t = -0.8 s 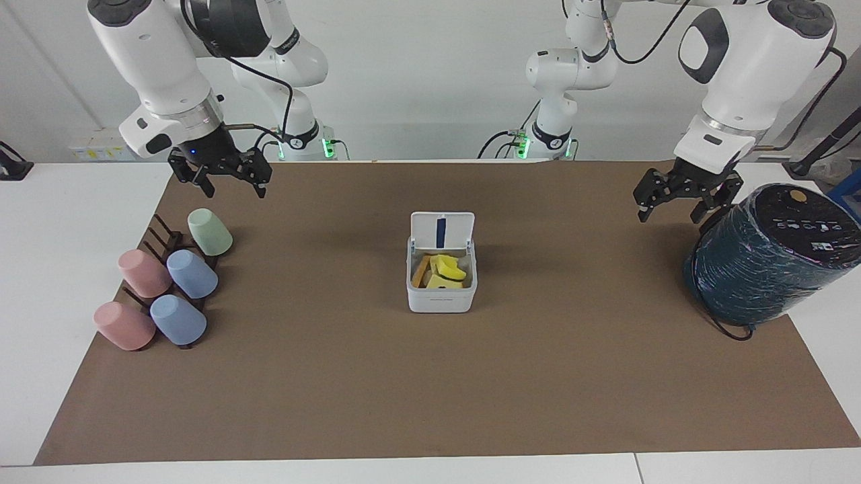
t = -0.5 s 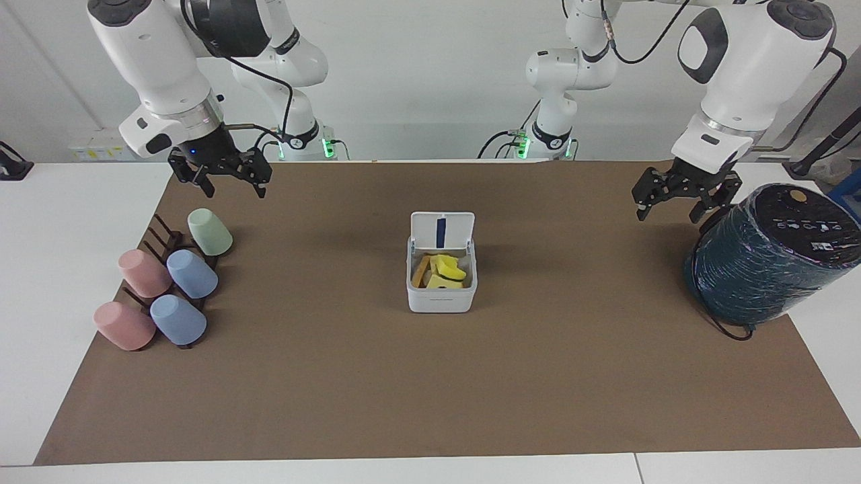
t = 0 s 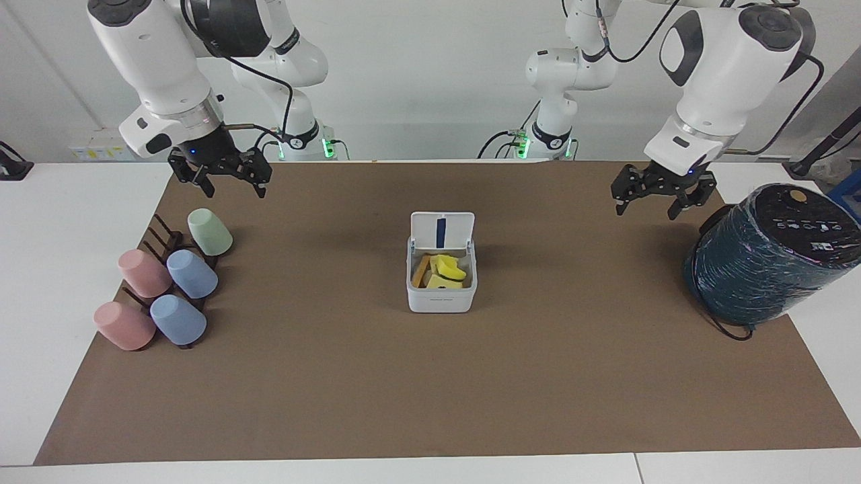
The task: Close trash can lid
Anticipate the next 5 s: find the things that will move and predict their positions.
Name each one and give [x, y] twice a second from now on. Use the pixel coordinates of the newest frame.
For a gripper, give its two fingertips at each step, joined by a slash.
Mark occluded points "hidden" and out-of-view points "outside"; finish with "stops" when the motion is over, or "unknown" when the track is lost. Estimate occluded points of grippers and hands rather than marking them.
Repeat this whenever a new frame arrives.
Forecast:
white trash can lid: [441, 230] [441, 230] [441, 230] [441, 231] [441, 238] [441, 247] [441, 260] stops
right gripper: [619, 214]/[671, 219] [564, 200]/[591, 202] [509, 192]/[518, 192] [464, 200]/[470, 201] [451, 228]/[457, 229] [455, 254]/[460, 256] [448, 276]/[453, 277] [449, 279]/[454, 281] [503, 256]/[509, 256] [587, 226]/[598, 225] [634, 206]/[661, 207]

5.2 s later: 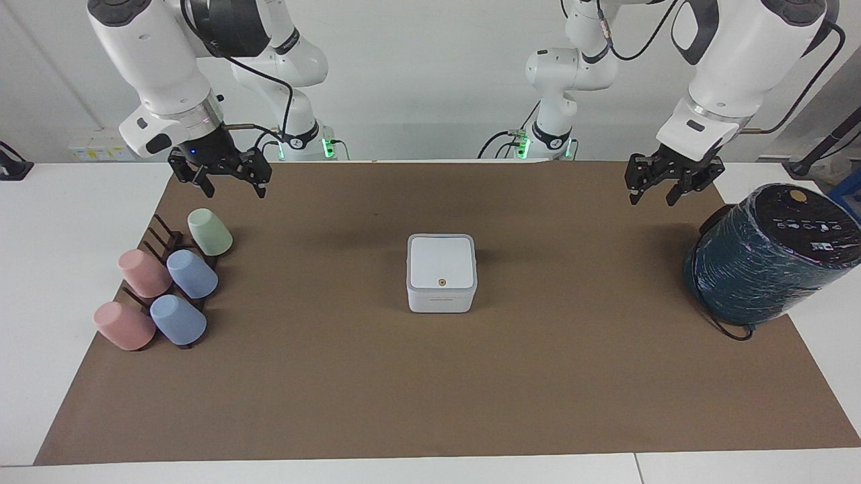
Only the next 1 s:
right gripper: [634, 203]/[670, 204] [660, 205]/[697, 207] [659, 205]/[707, 207]

